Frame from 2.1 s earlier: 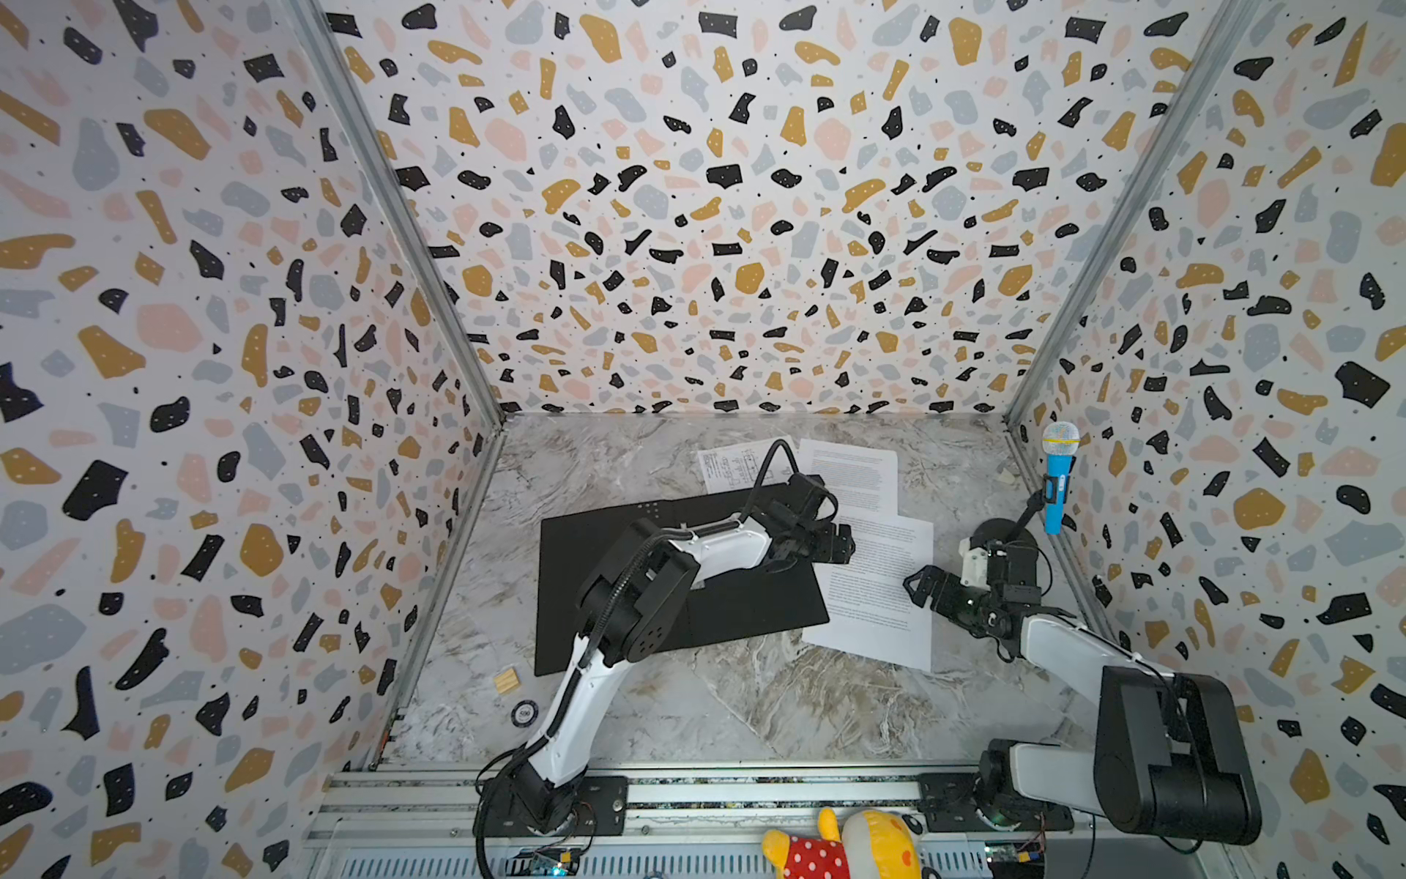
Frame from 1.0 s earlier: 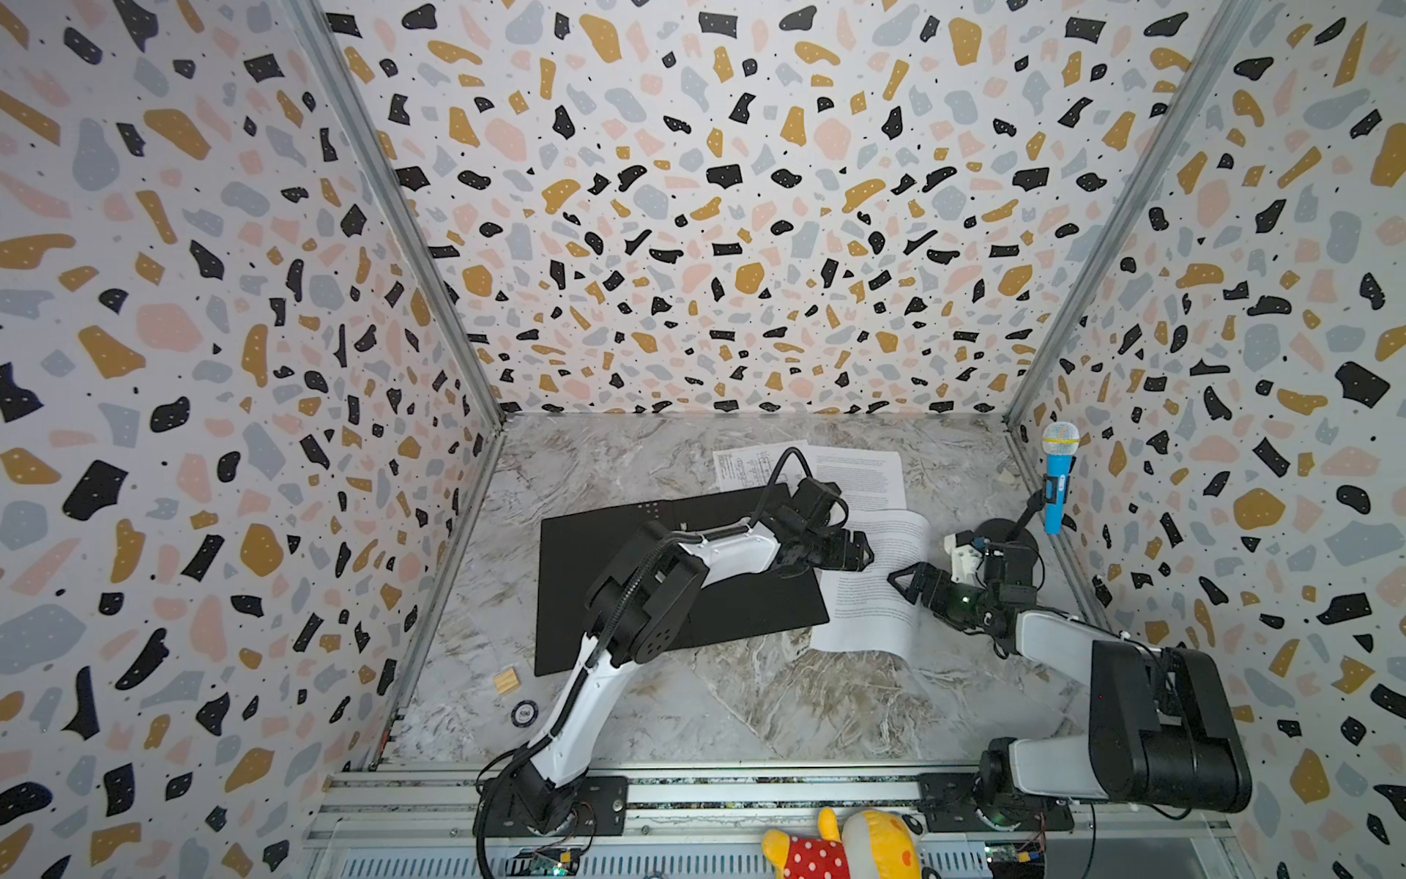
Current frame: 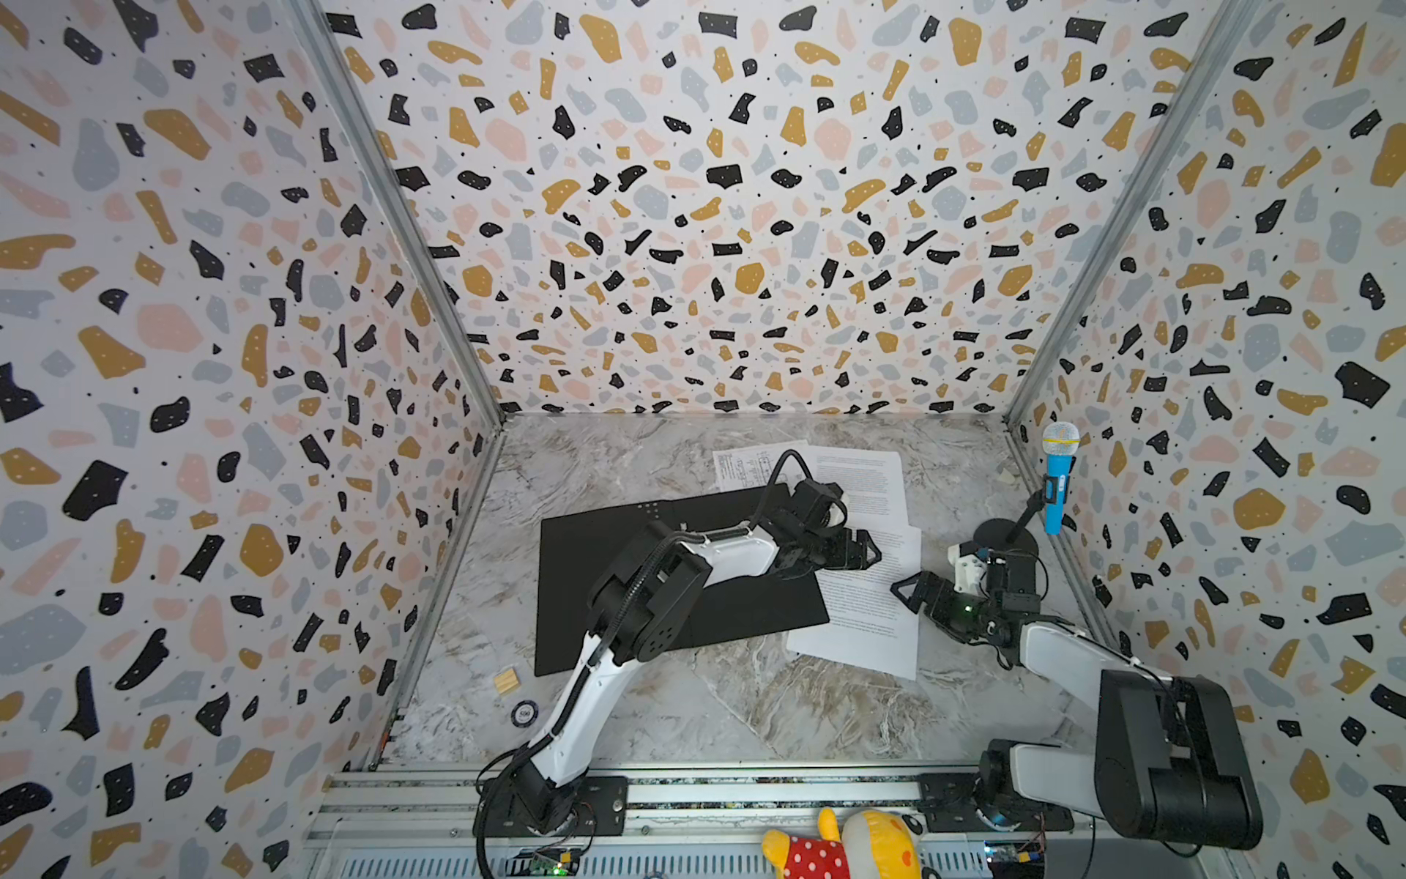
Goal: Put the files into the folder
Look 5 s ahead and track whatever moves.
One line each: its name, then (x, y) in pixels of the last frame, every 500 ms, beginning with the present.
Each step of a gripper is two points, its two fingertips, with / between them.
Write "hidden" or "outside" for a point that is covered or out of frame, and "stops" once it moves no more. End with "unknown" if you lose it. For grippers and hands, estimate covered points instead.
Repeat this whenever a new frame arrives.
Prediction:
white sheet with printed text: (852, 505) (852, 505) (852, 505) (854, 505) (866, 512) (878, 518) (885, 521) stops
white sheet with diagrams: (769, 501) (769, 501) (769, 501) (771, 501) (786, 505) (801, 510) (810, 512) stops
robot's left gripper: (844, 557)/(881, 555) (820, 534)/(860, 534) (811, 528)/(852, 531) (813, 529)/(853, 533) (827, 537)/(867, 541) (837, 540)/(875, 540) (842, 542)/(879, 540) (847, 545)/(884, 542) (848, 546)/(884, 544) (847, 544)/(884, 540) (823, 575)/(858, 567)
robot's right gripper: (893, 586)/(923, 607) (901, 581)/(935, 602) (898, 573)/(932, 593) (895, 570)/(928, 589) (890, 564)/(921, 582) (884, 567)/(911, 585) (881, 579)/(907, 597) (874, 585)/(897, 602) (879, 594)/(894, 607) stops

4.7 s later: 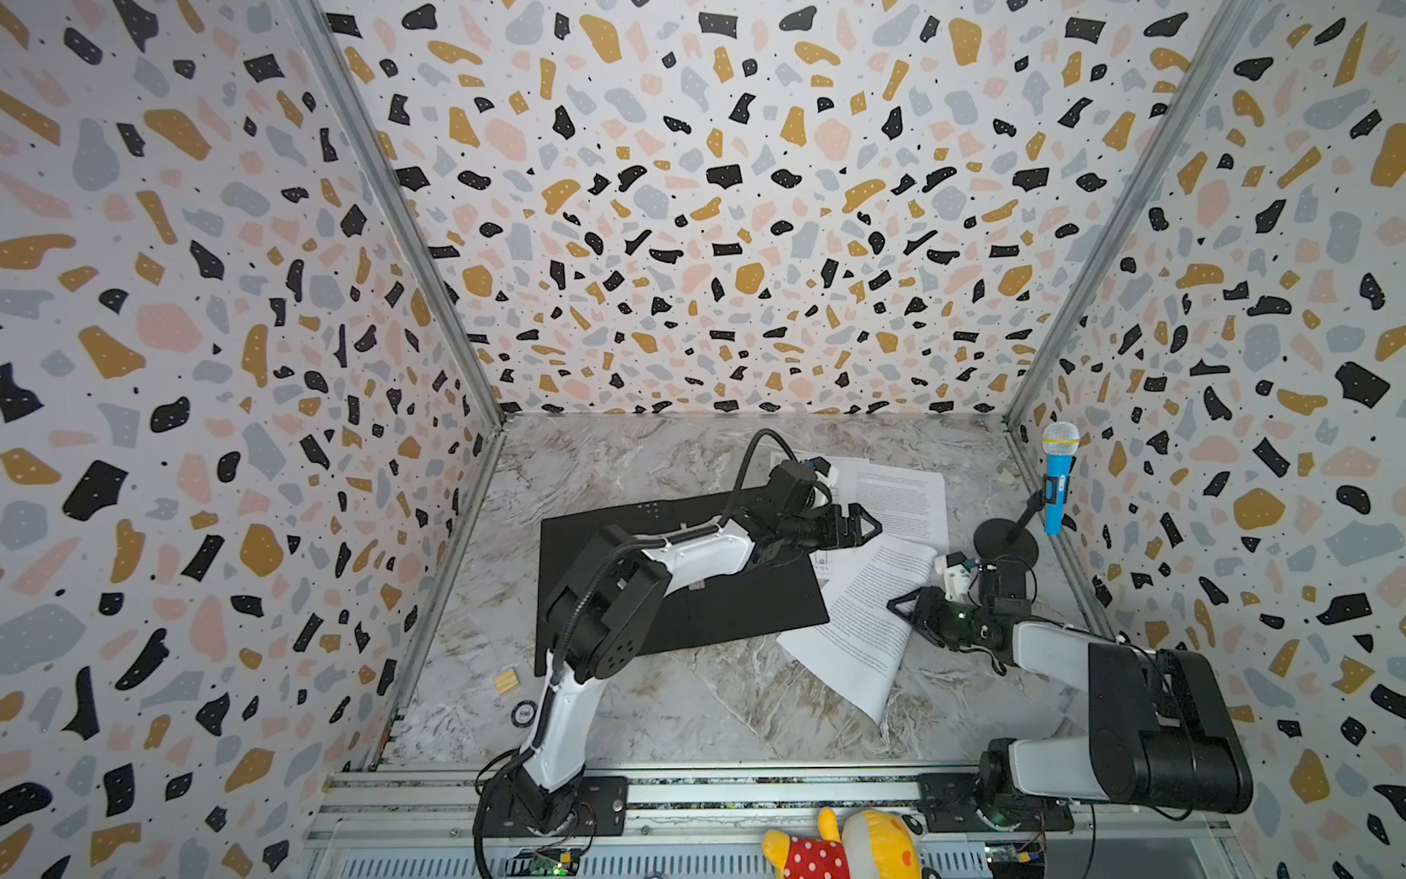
robot's left gripper: (845, 534)/(882, 529) (809, 639)/(845, 630) (838, 701)/(865, 685) (860, 723)/(880, 700) (865, 710)/(878, 683) (865, 700)/(874, 676) (860, 693)/(865, 674) (863, 686)/(865, 676) (865, 682)/(866, 676) stops

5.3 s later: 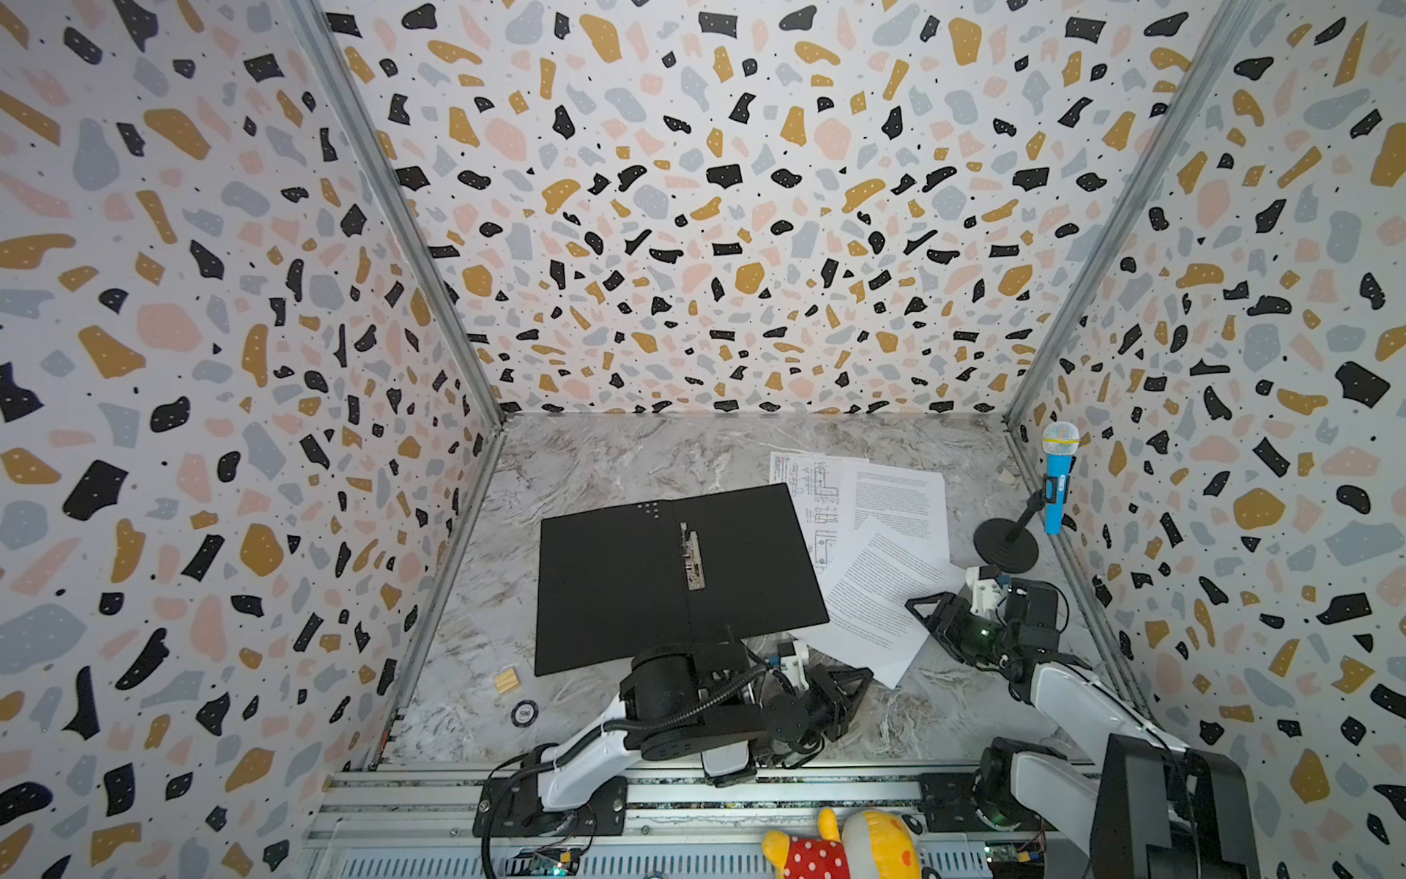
white sheet with printed text: (883, 602) (883, 602) (883, 592) (862, 541) (778, 479) (777, 555) (770, 564) (751, 552) (749, 547) (751, 558) (751, 559)
robot's left gripper: (871, 673)/(871, 673) (875, 675)/(875, 675) (880, 691)/(882, 669) (819, 663)/(825, 628) (725, 587)/(736, 560) (651, 586)/(672, 555) (652, 591)/(678, 562) stops
robot's right gripper: (908, 603)/(923, 621) (911, 606)/(917, 614) (916, 601)/(916, 601) (863, 509)/(863, 509) (796, 438)/(796, 438) (811, 542)/(811, 542) (804, 553)/(804, 553) (780, 535)/(780, 535) (778, 532)/(778, 532) (784, 544)/(784, 544) (784, 544)/(784, 544)

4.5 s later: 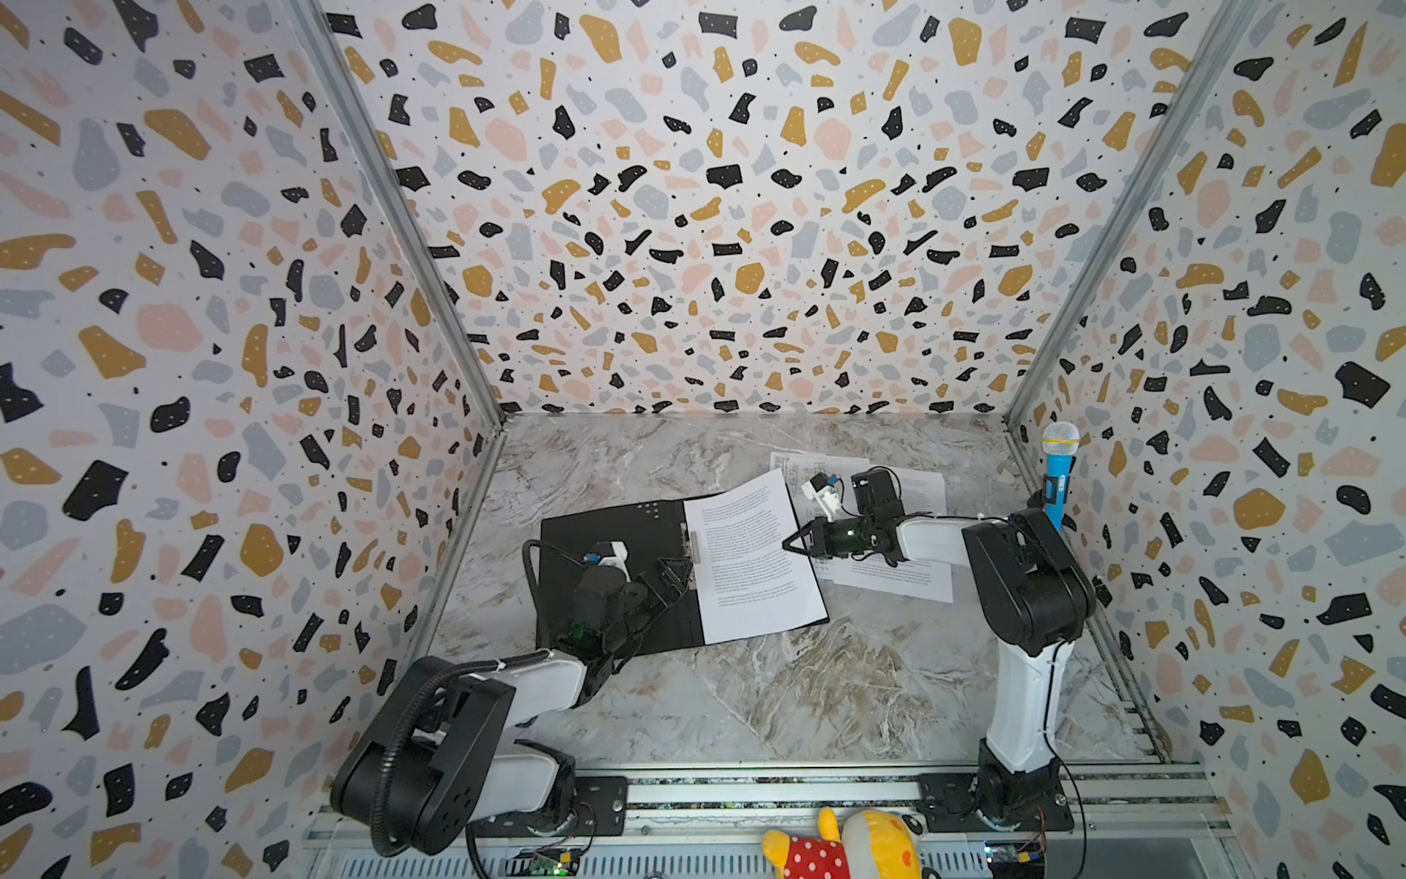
white sheet with printed text: (892, 527) (892, 527) (892, 527) (892, 527) (892, 527) (892, 527) (898, 545) (907, 582) (914, 567) stops
robot's left gripper: (661, 589)/(688, 561) (662, 589)/(689, 562) (663, 586)/(689, 559) (663, 587)/(689, 559) (660, 577)/(687, 549) (681, 557)/(711, 533) (724, 542)/(757, 522) (801, 539)/(837, 526) (838, 543)/(877, 536) (841, 546)/(882, 541) (848, 551)/(890, 549)
robot's right gripper: (784, 544)/(784, 544) (784, 544)/(784, 544) (783, 545)/(783, 545) (779, 543)/(789, 545) (790, 525)/(816, 529) (856, 524)/(892, 531) (872, 553)/(908, 564) (873, 588)/(906, 603) (924, 579)/(962, 603) (936, 571)/(977, 597) (935, 567)/(975, 591)

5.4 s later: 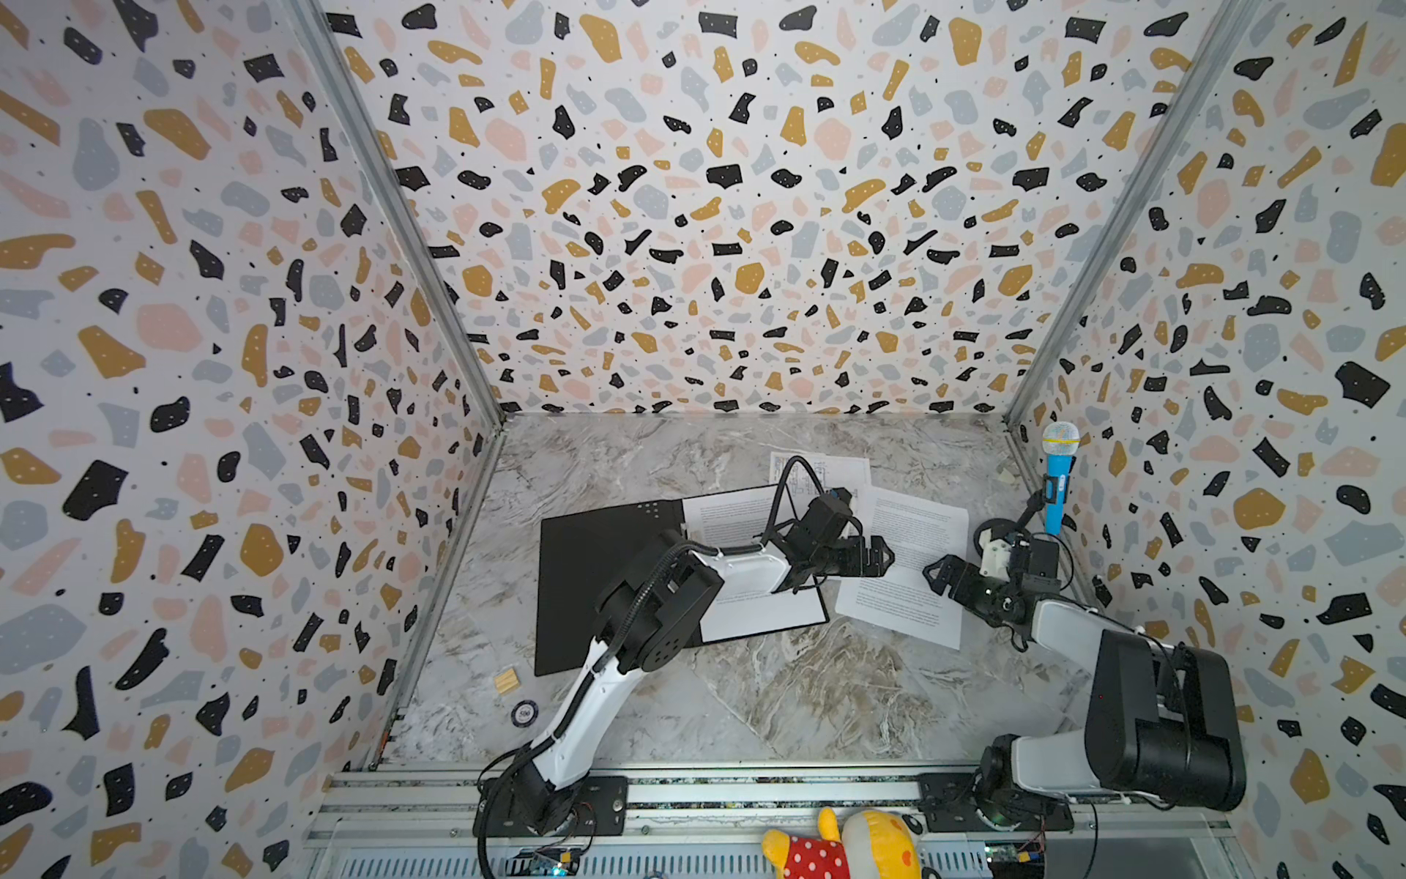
robot's right gripper: (926, 568)/(963, 590) (918, 570)/(951, 591) (910, 572)/(938, 594) (905, 573)/(929, 596) (902, 578)/(922, 600) (900, 581)/(919, 604) (896, 585)/(915, 606) (890, 591)/(908, 608) (897, 595)/(910, 609) (904, 597)/(914, 610) (911, 600)/(920, 612)

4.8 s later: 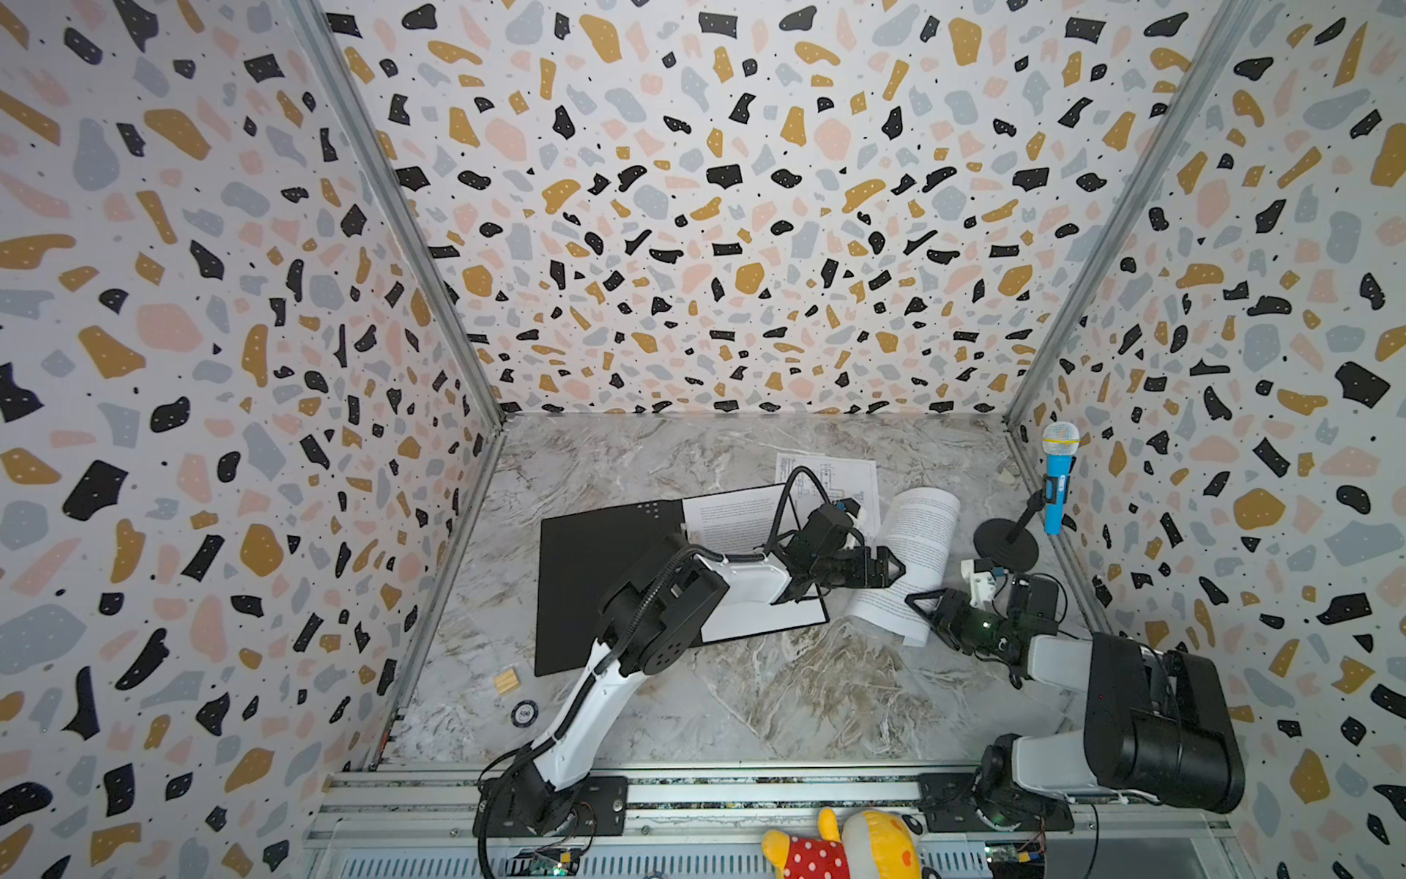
robot's left gripper: (868, 571)/(906, 570) (868, 565)/(907, 564) (853, 628)/(886, 615) (875, 654)/(896, 630) (894, 652)/(905, 621) (906, 650)/(910, 616) (912, 644)/(912, 612) (908, 637)/(905, 608) (901, 632)/(898, 612) (899, 627)/(897, 612) (900, 619)/(898, 612)

